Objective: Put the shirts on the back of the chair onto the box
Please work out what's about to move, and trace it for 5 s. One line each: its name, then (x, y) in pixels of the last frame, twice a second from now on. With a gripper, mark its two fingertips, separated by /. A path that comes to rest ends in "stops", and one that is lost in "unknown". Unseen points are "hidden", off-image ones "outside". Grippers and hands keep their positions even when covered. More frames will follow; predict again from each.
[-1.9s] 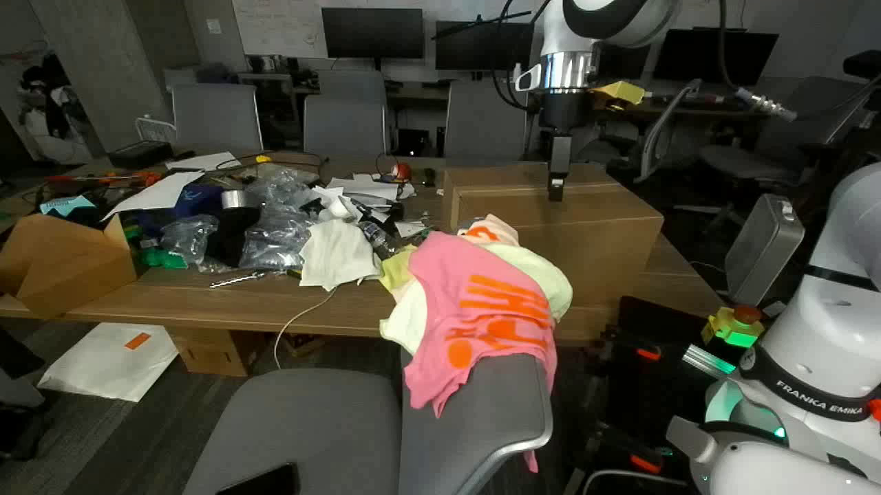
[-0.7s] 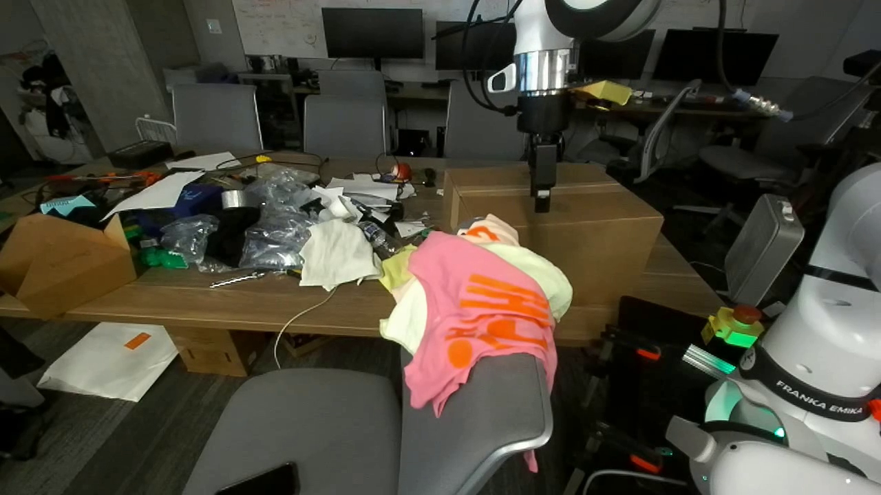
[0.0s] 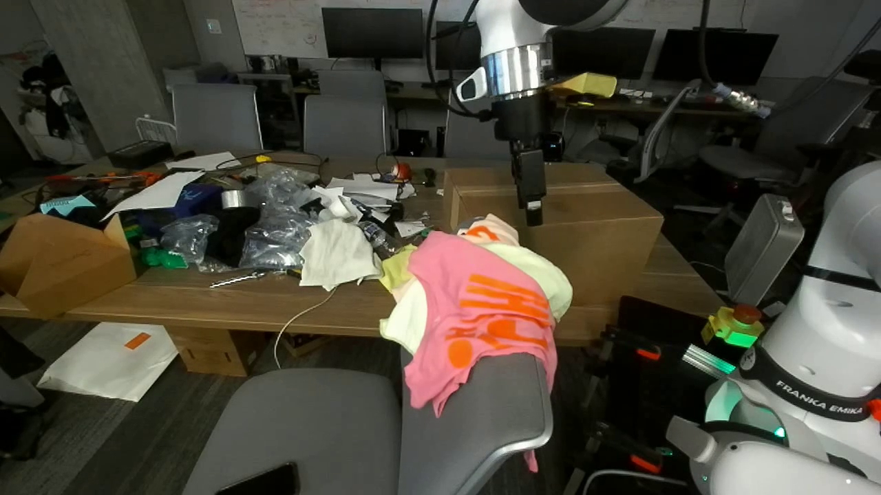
pink shirt with orange print: (482, 322) (482, 322) (482, 322) (481, 322) (480, 323) (479, 310) (478, 279) (481, 255) (488, 231) (501, 196) (516, 161)
pale yellow-green shirt: (482, 294) (482, 294) (482, 294) (481, 295) (480, 296) (480, 288) (486, 265) (493, 249) (501, 225) (516, 189) (536, 154)
gripper: (526, 208)/(535, 225) (496, 236)/(500, 252) (468, 259)/(463, 282) (464, 266)/(456, 286) (462, 273)/(460, 278) (459, 264)/(458, 266) (467, 226)/(466, 227) (488, 195)/(486, 196) (493, 171)/(491, 171) (506, 129)/(504, 129) (523, 86)/(521, 86)

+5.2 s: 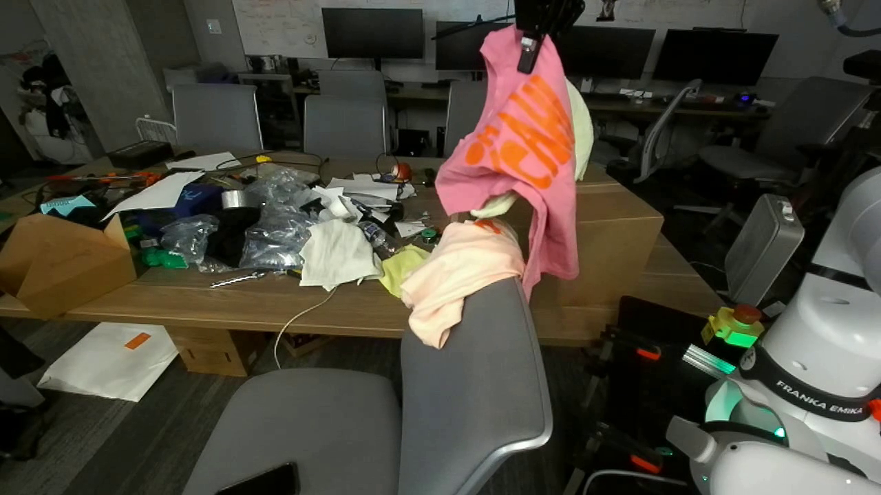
pink shirt with orange print: (522, 147) (527, 138) (548, 118) (539, 105) (542, 102) (535, 137) (526, 179) (523, 190) stops
pale yellow-green shirt: (544, 140) (550, 118) (570, 92) (561, 78) (563, 75) (560, 121) (556, 175) (555, 190) stops
gripper: (528, 73)/(526, 72) (535, 58)/(532, 57) (551, 43)/(549, 43) (546, 30)/(544, 31) (548, 29)/(545, 29) (553, 31)/(550, 31) (564, 33)/(546, 34) (563, 44)/(533, 47) (542, 71)/(517, 77) (520, 115)/(500, 125) (498, 188)/(484, 206)

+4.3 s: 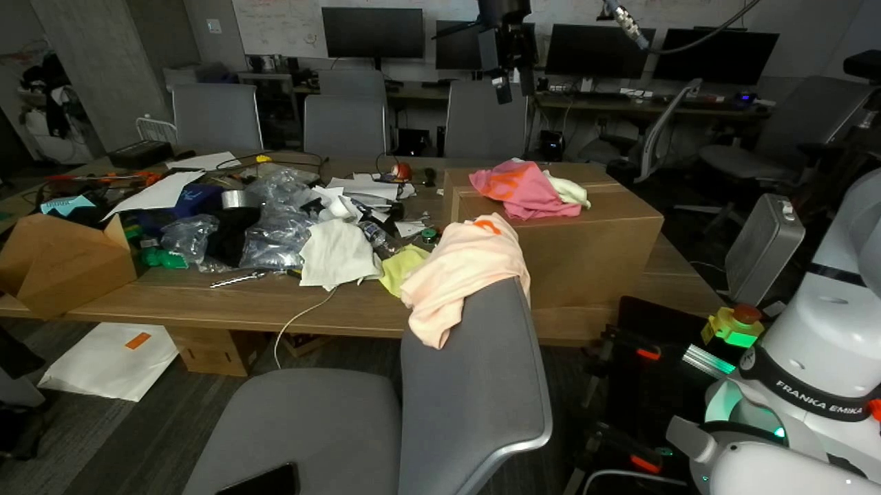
peach shirt: (468, 274) (468, 274) (468, 274) (468, 274) (468, 274) (471, 276) (474, 273) (479, 254) (493, 214) (507, 173) (519, 139)
gripper: (529, 95)/(508, 104) (501, 166)/(486, 181) (499, 213)/(486, 233) (498, 227)/(485, 248) (499, 230)/(486, 250) (497, 240)/(492, 250) (493, 242)/(491, 245) (491, 211)/(489, 214) (504, 151)/(500, 154) (520, 104)/(515, 105) (533, 72)/(527, 71)

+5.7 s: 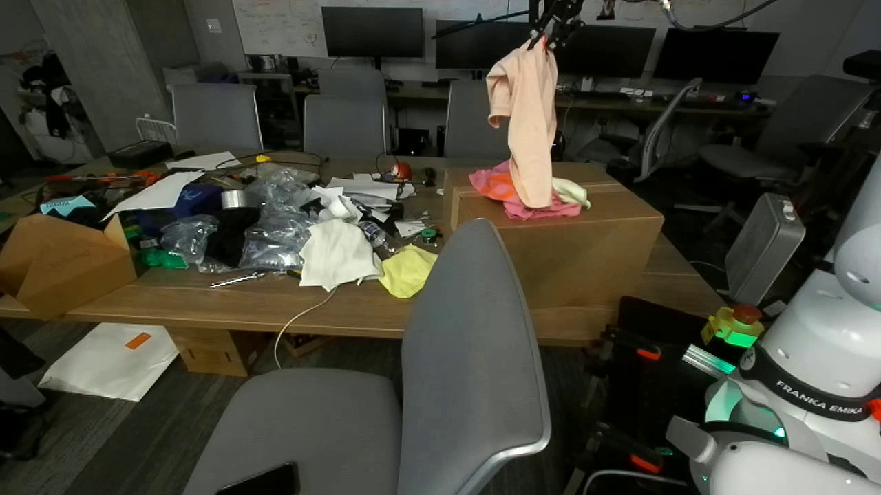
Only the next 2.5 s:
peach shirt: (527, 115) (517, 145) (513, 157) (509, 167) (507, 175) (507, 175)
gripper: (537, 57)/(531, 54) (537, 64)/(526, 57) (546, 66)/(517, 48) (555, 92)/(523, 83) (590, 112)/(570, 115) (602, 122)/(586, 127)

